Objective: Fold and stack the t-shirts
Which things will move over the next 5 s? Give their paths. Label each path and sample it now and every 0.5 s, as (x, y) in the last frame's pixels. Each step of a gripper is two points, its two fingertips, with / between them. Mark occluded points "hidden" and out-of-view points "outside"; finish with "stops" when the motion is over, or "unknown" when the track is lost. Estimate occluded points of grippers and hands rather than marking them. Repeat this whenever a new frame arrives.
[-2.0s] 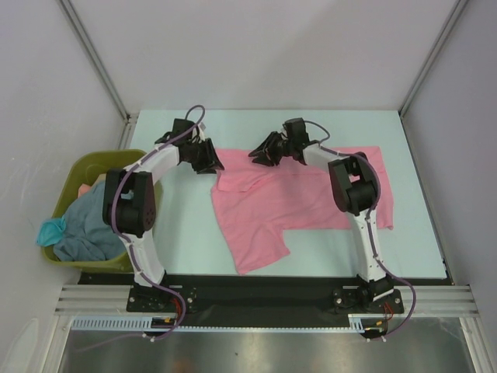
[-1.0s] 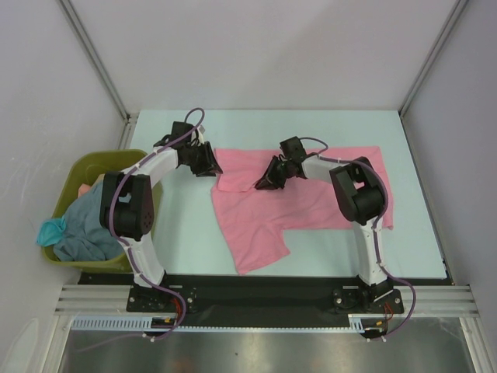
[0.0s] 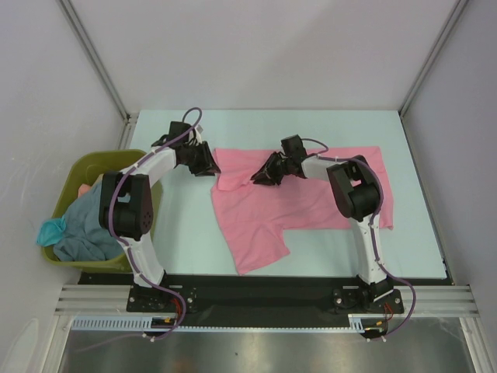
robot's left gripper: (214, 174)/(220, 171) (213, 176)/(223, 171) (218, 183)/(228, 178) (221, 183)/(225, 181) (226, 185)/(227, 185) (223, 188)/(223, 188) (225, 191)/(225, 191) (214, 200)/(224, 195) (207, 150)/(225, 146) (214, 153)/(227, 150) (216, 155)/(224, 153)
robot's right gripper: (253, 179)/(255, 182) (258, 182)/(258, 182) (262, 189)/(262, 189) (264, 189)/(264, 189) (264, 187)/(264, 187) (270, 191)/(270, 191) (271, 194)/(271, 194) (273, 192)/(274, 194) (316, 155)/(327, 166) (365, 133)/(378, 145) (375, 147)/(387, 155)

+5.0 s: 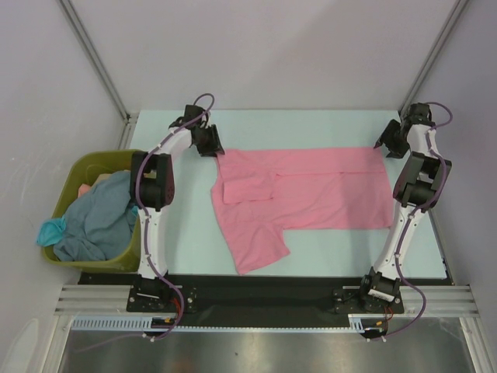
pink t-shirt: (294, 197) (293, 196) (293, 187) (291, 181) (291, 181) (291, 181) (291, 181) (291, 181) (291, 180) (293, 179) (295, 176)
robot's left gripper: (216, 155)/(223, 153) (220, 154)/(220, 154) (213, 142)/(213, 142) (195, 139)/(210, 131) (212, 170)/(224, 167) (215, 233)/(226, 230) (225, 232)/(235, 228) (228, 230)/(228, 230) (227, 226)/(227, 226) (227, 219)/(227, 219) (229, 195)/(229, 195)
robot's right gripper: (375, 148)/(387, 156) (374, 149)/(375, 150) (375, 143)/(375, 143) (384, 135)/(395, 146) (365, 167)/(380, 180) (349, 187)/(364, 199) (359, 189)/(374, 202) (378, 207)/(383, 214) (385, 213)/(392, 223) (388, 215)/(388, 215) (388, 200)/(388, 200)

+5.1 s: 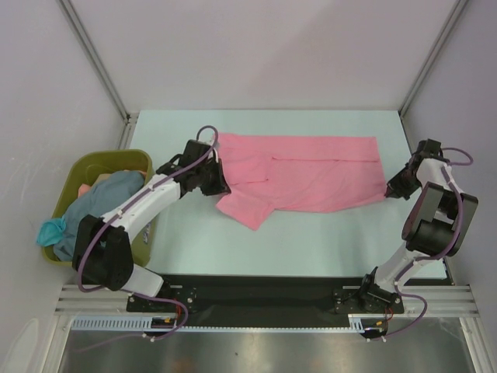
pink t-shirt: (296, 175) (297, 164) (297, 161) stops
robot's left gripper: (229, 191)/(229, 191) (225, 164)/(225, 164) (225, 152)/(225, 152) (229, 145)/(229, 145) (228, 145)/(228, 145) (228, 145)/(228, 145) (215, 142)/(230, 137) (206, 174)/(223, 168) (208, 185)/(223, 178) (208, 189)/(222, 181) (211, 186)/(219, 181)
robot's right gripper: (388, 196)/(388, 196) (390, 179)/(390, 179) (385, 161)/(385, 161) (383, 165)/(383, 165) (383, 162)/(383, 162) (382, 162)/(384, 164) (390, 166)/(404, 177) (379, 173)/(391, 185) (378, 174)/(384, 180) (378, 174)/(385, 181) (378, 178)/(385, 185)

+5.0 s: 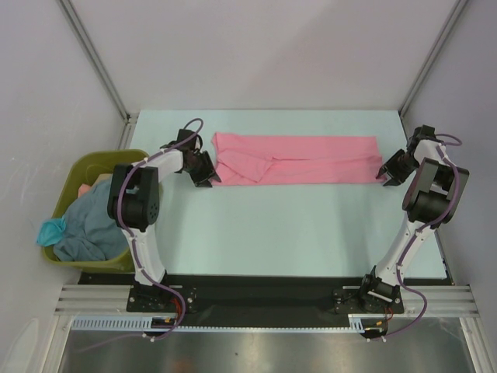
pink t-shirt: (297, 160) (297, 162) (297, 166) (290, 180) (278, 184) (278, 184) (278, 184) (278, 184) (278, 184) (283, 182) (304, 175)
robot's left gripper: (211, 186)/(219, 181) (214, 183)/(214, 183) (211, 183)/(211, 183) (197, 179)/(197, 179) (172, 177)/(184, 174) (182, 182)/(192, 179) (188, 196)/(197, 193) (188, 202)/(197, 198) (189, 201)/(197, 198) (190, 201)/(199, 196) (214, 180)/(226, 173)
robot's right gripper: (378, 178)/(385, 185) (384, 185)/(384, 185) (385, 197)/(385, 197) (367, 229)/(367, 229) (351, 220)/(367, 233) (301, 146)/(319, 149) (255, 140)/(264, 139) (250, 149)/(256, 148) (252, 151)/(254, 150) (265, 147)/(265, 147) (312, 141)/(312, 141)

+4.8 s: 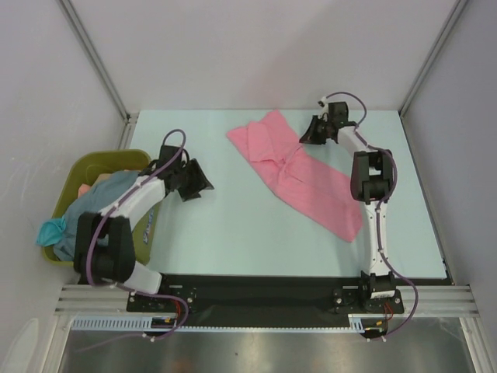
pink t-shirt: (301, 175) (311, 175) (314, 176) (314, 176) (314, 176) (314, 176) (312, 179) (303, 190) (285, 200) (279, 202) (279, 202)
robot's left gripper: (201, 195)/(213, 187) (239, 144)/(249, 137) (248, 141)/(255, 136) (251, 138)/(255, 135) (236, 154)/(249, 144) (229, 165)/(242, 157) (224, 165)/(237, 157) (219, 169)/(232, 161) (215, 188)/(229, 181) (219, 180)/(232, 175) (236, 151)/(247, 147)
robot's right gripper: (301, 142)/(301, 142) (313, 135)/(326, 141) (339, 165)/(355, 174) (313, 193)/(336, 193) (322, 224)/(339, 223) (323, 227)/(333, 226) (327, 227)/(327, 227) (298, 246)/(298, 246) (251, 248)/(251, 248) (253, 200)/(268, 206) (303, 149)/(317, 157)

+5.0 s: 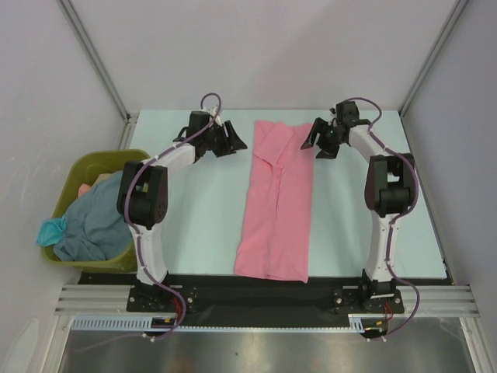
pink t-shirt: (279, 202) (279, 202) (279, 199) (280, 198) (280, 198) (280, 198) (280, 198) (280, 198) (280, 198) (280, 188) (281, 175)
robot's left gripper: (236, 151)/(246, 147) (242, 149)/(249, 146) (233, 170)/(241, 166) (224, 200)/(236, 195) (226, 250)/(238, 248) (238, 264)/(246, 262) (240, 267)/(247, 265) (241, 267)/(244, 266) (240, 267)/(241, 267) (240, 260)/(240, 260) (253, 190)/(253, 190)
robot's right gripper: (302, 149)/(316, 157) (308, 142)/(318, 149) (309, 135)/(309, 136) (315, 127)/(326, 139) (312, 206)/(326, 213) (308, 260)/(318, 266) (307, 268)/(315, 274) (308, 269)/(313, 273) (309, 273)/(310, 273) (311, 264)/(311, 264) (312, 193)/(312, 193)

